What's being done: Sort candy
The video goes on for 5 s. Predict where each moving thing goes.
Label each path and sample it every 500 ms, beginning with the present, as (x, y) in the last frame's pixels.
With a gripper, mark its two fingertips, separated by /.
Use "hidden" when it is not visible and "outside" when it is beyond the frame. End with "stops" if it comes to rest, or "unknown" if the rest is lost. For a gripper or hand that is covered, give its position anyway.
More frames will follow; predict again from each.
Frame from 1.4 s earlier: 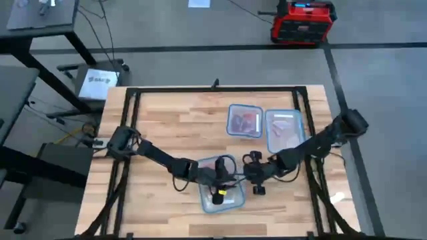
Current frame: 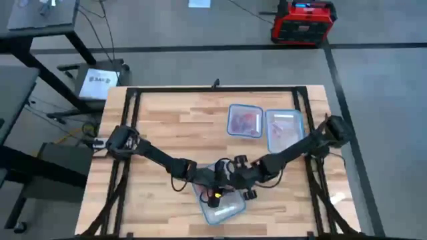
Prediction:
large clear candy container with blue-rimmed lid: (218, 193) (220, 194) (214, 192) (211, 189) (212, 189) (215, 191) (218, 191) (216, 190) (210, 186) (197, 170) (185, 157)
robot's left gripper: (232, 183)/(231, 188) (232, 184)/(232, 189) (231, 178)/(231, 183) (204, 182)/(205, 186) (211, 183)/(212, 187) (212, 183)/(214, 187) (213, 184)/(215, 188) (216, 184)/(216, 189) (222, 194)/(222, 198) (212, 171)/(213, 175) (205, 154)/(206, 159)
robot's right gripper: (234, 183)/(233, 178) (234, 184)/(233, 180) (249, 173)/(249, 169) (230, 174)/(231, 168) (221, 178)/(225, 167) (222, 178)/(224, 173) (222, 175)/(222, 173) (231, 182)/(231, 172) (237, 194)/(238, 186) (243, 190)/(244, 183) (231, 178)/(232, 171)

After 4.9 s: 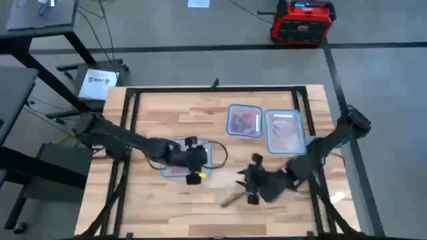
large clear candy container with blue-rimmed lid: (186, 157) (182, 158) (182, 158) (182, 158) (181, 157) (179, 157) stops
robot's left gripper: (206, 158)/(206, 162) (194, 145)/(194, 145) (184, 140)/(184, 140) (185, 141)/(185, 142) (185, 144)/(185, 145) (179, 160)/(179, 160) (173, 156)/(173, 156) (168, 150)/(168, 150) stops
robot's right gripper: (236, 181)/(237, 174) (229, 151)/(229, 151) (260, 138)/(260, 137) (265, 136)/(265, 136) stops

